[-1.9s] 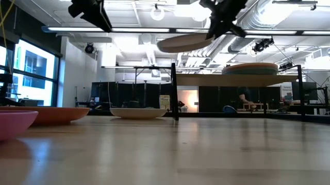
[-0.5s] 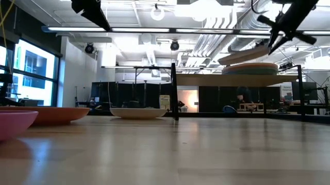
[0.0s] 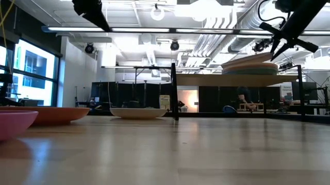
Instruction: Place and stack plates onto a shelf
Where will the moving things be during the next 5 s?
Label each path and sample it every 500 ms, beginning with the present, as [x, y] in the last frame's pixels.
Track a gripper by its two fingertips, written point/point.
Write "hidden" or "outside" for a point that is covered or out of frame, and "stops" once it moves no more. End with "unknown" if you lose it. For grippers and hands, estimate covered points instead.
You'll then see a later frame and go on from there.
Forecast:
robot's right gripper: [268, 60]/[268, 60] [267, 61]/[268, 62] [267, 62]/[268, 63] [265, 63]/[271, 66] [268, 60]/[275, 64] [268, 50]/[275, 54] [265, 55]/[272, 59] [262, 57]/[269, 60] [235, 41]/[240, 47] [216, 48]/[221, 53] [210, 43]/[215, 48]

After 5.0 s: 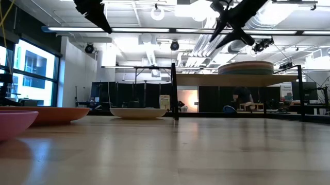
robot's left gripper: [111, 31]/[112, 33] [111, 31]/[112, 33] [111, 31]/[112, 33] [111, 31]/[112, 33] [109, 34]/[110, 35] [98, 41]/[99, 40] [97, 42]/[99, 40] [97, 42]/[100, 40] [98, 47]/[101, 46] [100, 57]/[103, 56] [101, 57]/[104, 57]
robot's right gripper: [210, 43]/[215, 48] [210, 58]/[216, 62] [218, 68]/[225, 70] [224, 70]/[230, 71] [208, 59]/[213, 63] [207, 38]/[212, 46] [238, 19]/[239, 31] [281, 34]/[275, 47] [311, 65]/[293, 73] outside/[320, 107] outside/[325, 131]

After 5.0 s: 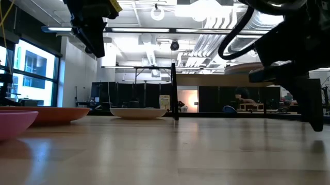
purple plate: hidden hidden [328, 120] [322, 101] [309, 86] [285, 51] [254, 49] [224, 46] [199, 47] [200, 56] [200, 65]
robot's right gripper: outside/[325, 131] outside outside outside [308, 79]/[308, 79] [273, 51]/[273, 51] [241, 46]/[241, 46] [224, 46]/[224, 46] [221, 46]/[221, 46] [219, 57]/[219, 57] [220, 64]/[220, 64]

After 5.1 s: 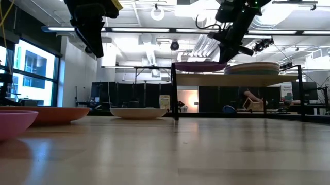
robot's left gripper: [101, 58]/[102, 57] [101, 58]/[102, 57] [101, 57]/[102, 57] [101, 57]/[102, 57] [101, 58]/[102, 57] [100, 58]/[101, 57] [88, 59]/[89, 57] [75, 57]/[80, 54] [60, 86]/[66, 87] [54, 112]/[60, 115] [51, 122]/[56, 126]
robot's right gripper: [220, 66]/[220, 66] [220, 68]/[221, 68] [213, 62]/[217, 65] [209, 47]/[213, 52] [208, 56]/[211, 60] [207, 64]/[210, 67] [205, 59]/[208, 62] [206, 52]/[209, 56] [207, 50]/[210, 54] stops

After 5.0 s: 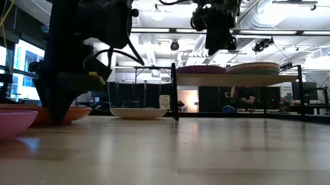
red-orange plate: [42, 115] [50, 108] [67, 89] [98, 69] [125, 53] [144, 43] [151, 39] [156, 37] [155, 42] [161, 44] [168, 44]
robot's left gripper: [51, 122]/[56, 126] [49, 115]/[49, 116] [48, 85]/[48, 85] [72, 65]/[72, 65] [106, 50]/[106, 50] [117, 43]/[117, 43] [123, 39]/[123, 40] [126, 39]/[126, 39] [122, 49]/[119, 52] [133, 28]/[132, 31] [123, 25]/[121, 28]
robot's right gripper: [208, 49]/[210, 54] [208, 50]/[209, 54] [193, 45]/[195, 50] [178, 36]/[180, 41] [175, 35]/[178, 40] [177, 38]/[179, 43] [177, 39]/[180, 44] [178, 42]/[178, 42] [179, 43]/[179, 43] [184, 50]/[184, 50] [190, 50]/[190, 50]

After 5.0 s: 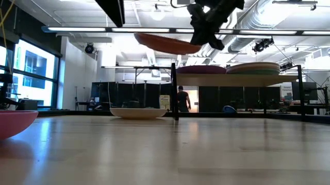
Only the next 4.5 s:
red-orange plate: [168, 44] [186, 42] [197, 49] [195, 60] [200, 65] stops
robot's left gripper: [123, 25]/[121, 28] [123, 16]/[123, 18] [116, 5]/[117, 6] [107, 1]/[109, 1] stops
robot's right gripper: [190, 50]/[190, 50] [205, 44]/[205, 44] [217, 51]/[217, 51] [216, 61]/[216, 61] [219, 65]/[219, 65] [218, 65]/[220, 66] [219, 64]/[222, 65] [223, 64]/[227, 65] [223, 62]/[226, 63] [221, 59]/[225, 61]

